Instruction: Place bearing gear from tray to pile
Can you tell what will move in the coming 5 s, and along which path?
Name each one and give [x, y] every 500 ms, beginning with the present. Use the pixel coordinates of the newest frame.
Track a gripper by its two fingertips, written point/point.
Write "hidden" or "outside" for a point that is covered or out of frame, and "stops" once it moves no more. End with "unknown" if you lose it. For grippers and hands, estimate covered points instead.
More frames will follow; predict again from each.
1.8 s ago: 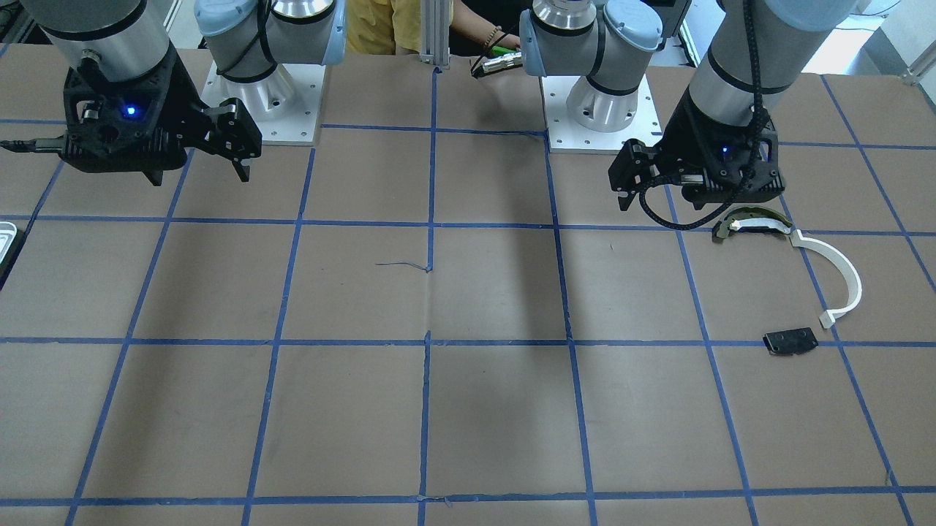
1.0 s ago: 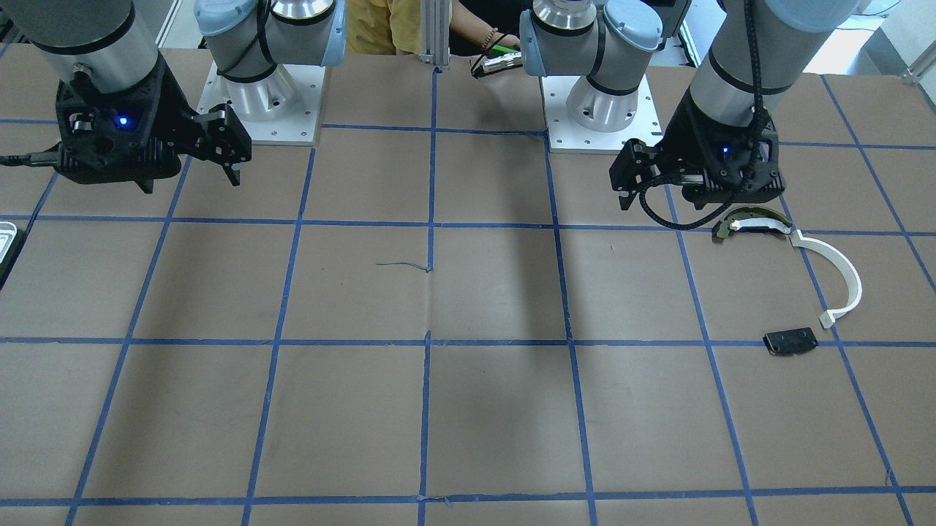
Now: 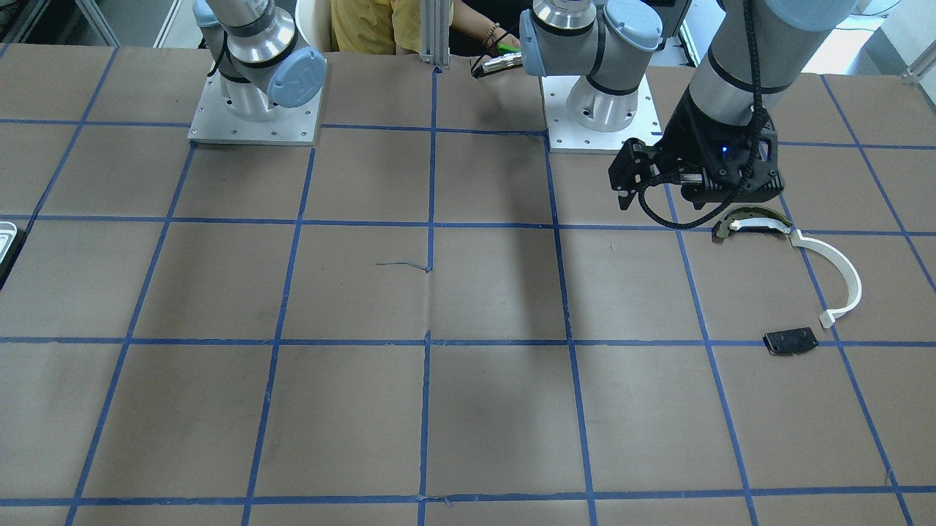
robot's left gripper: [691, 206]/[624, 206] [691, 206]/[624, 207] [691, 206]/[624, 206] [692, 206]/[625, 207] [693, 206]/[626, 206] [694, 206]/[627, 207] [695, 206]/[628, 207] [696, 206]/[629, 207] [695, 207]/[628, 207] [689, 210]/[622, 210] [666, 254]/[601, 253]
robot's right gripper: outside outside outside outside outside outside [20, 338]/[3, 337] [327, 327]/[313, 324] [454, 308]/[439, 306] [448, 315]/[404, 310] [253, 328]/[187, 333]

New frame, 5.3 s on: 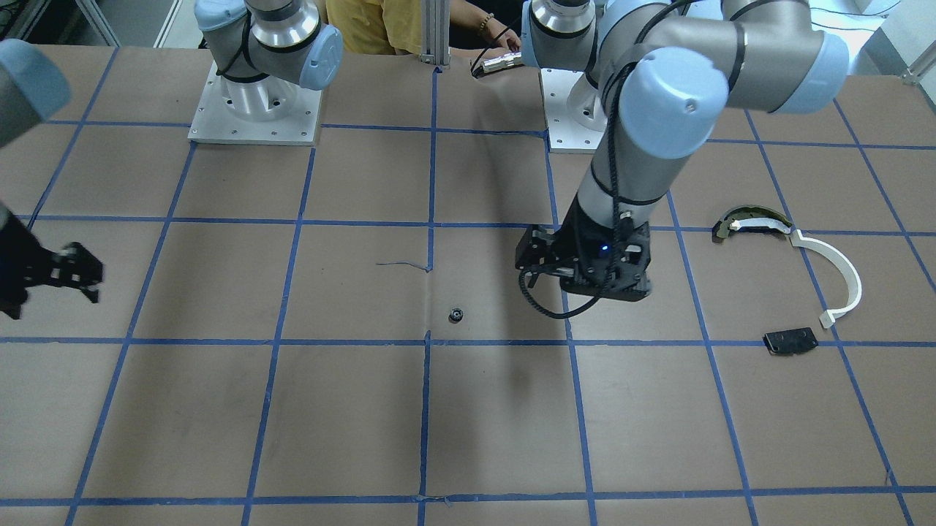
robot's left gripper: [598, 289]/[535, 281] [531, 311]/[476, 297] [498, 317]/[448, 301] [488, 326]/[441, 309] [484, 329]/[440, 313] [471, 326]/[449, 318] [469, 327]/[454, 322] [477, 330]/[477, 330] [476, 323]/[456, 317] [485, 322]/[439, 307] [474, 320]/[450, 313]
robot's right gripper: [98, 299]/[26, 313] outside outside outside outside outside outside outside outside [55, 293]/[39, 297] [161, 294]/[146, 295]

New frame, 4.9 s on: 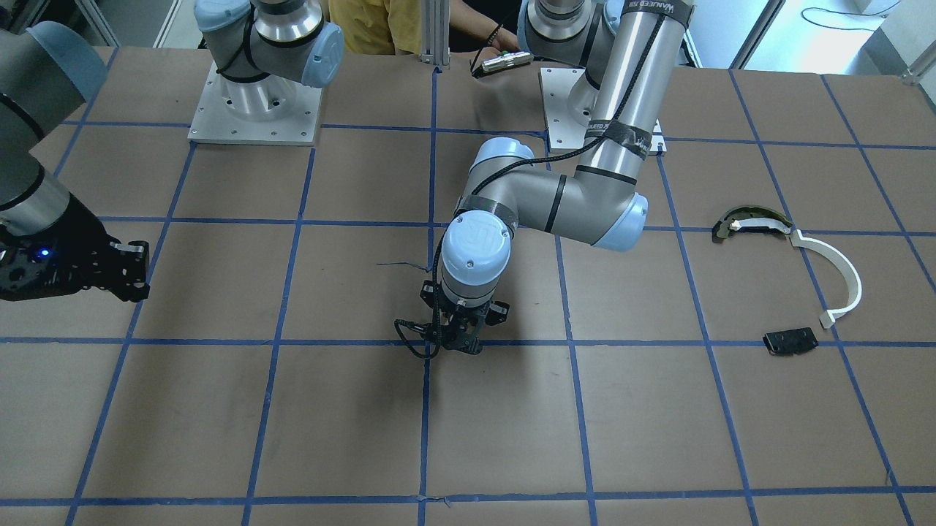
robot's left gripper: [478, 321]/[446, 311] [468, 319]/[456, 316] [525, 325]/[512, 322] [684, 329]/[670, 327] [771, 305]/[757, 304] [804, 286]/[791, 286] [800, 281]/[789, 281] [796, 282]/[784, 282] [819, 283]/[777, 283] [815, 306]/[761, 306] [707, 311]/[650, 317]
robot's right gripper: [146, 294]/[131, 295] [232, 298]/[217, 298] [301, 293]/[288, 292] [413, 285]/[401, 283] [457, 298]/[444, 296] [393, 316]/[344, 312] [255, 214]/[179, 214] [246, 165]/[169, 166] stops

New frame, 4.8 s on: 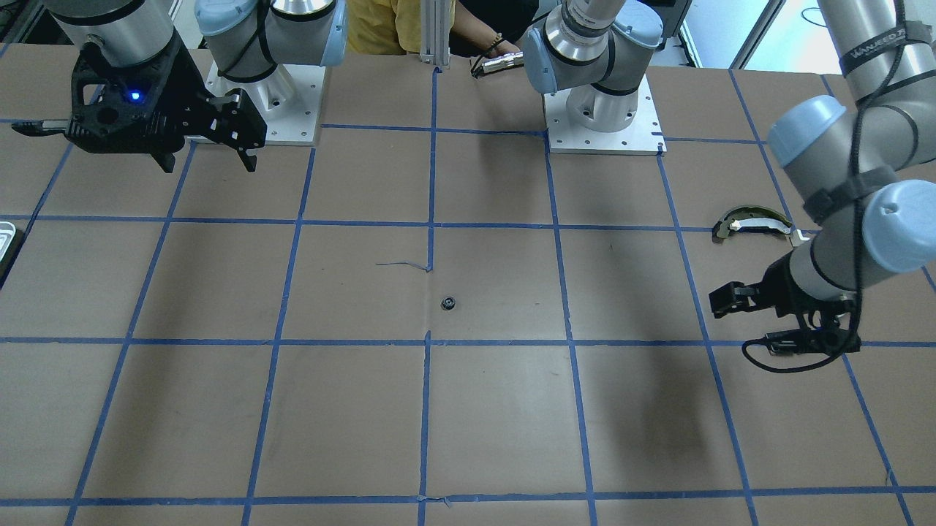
robot's left gripper: [768, 311]/[712, 313] [643, 307]/[586, 314] [554, 297]/[499, 301] [498, 294]/[445, 293] [479, 296]/[429, 293] [474, 306]/[429, 303] [471, 307]/[433, 305] [462, 307]/[439, 306] [458, 309]/[445, 308] [536, 333]/[522, 333] [725, 328]/[711, 328]

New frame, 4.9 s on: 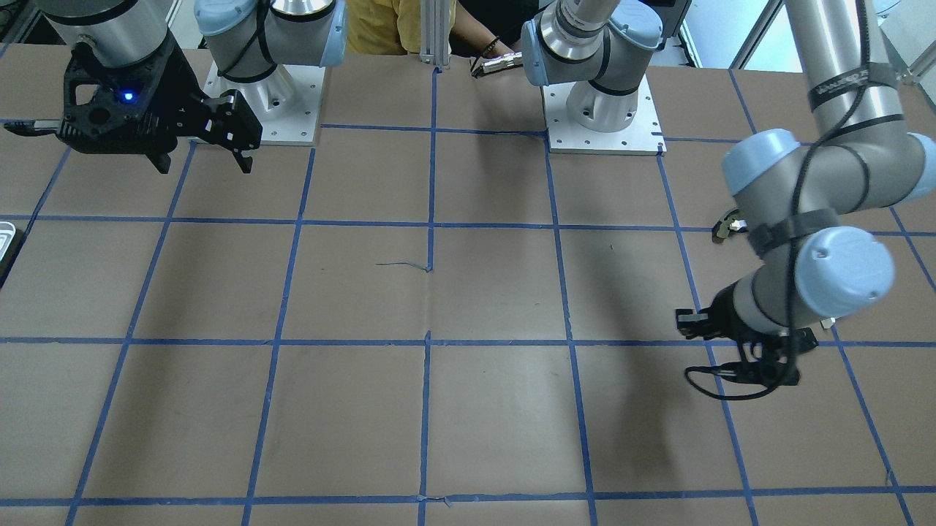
robot's left gripper: [698, 333]/[684, 333] [782, 305]/[769, 306] [788, 282]/[777, 283] [786, 285]/[775, 286] [785, 287]/[774, 288] [796, 286]/[766, 289] [805, 284]/[763, 288] [795, 284]/[768, 287] [821, 293]/[771, 295] [796, 311]/[731, 305] [707, 249]/[637, 245]

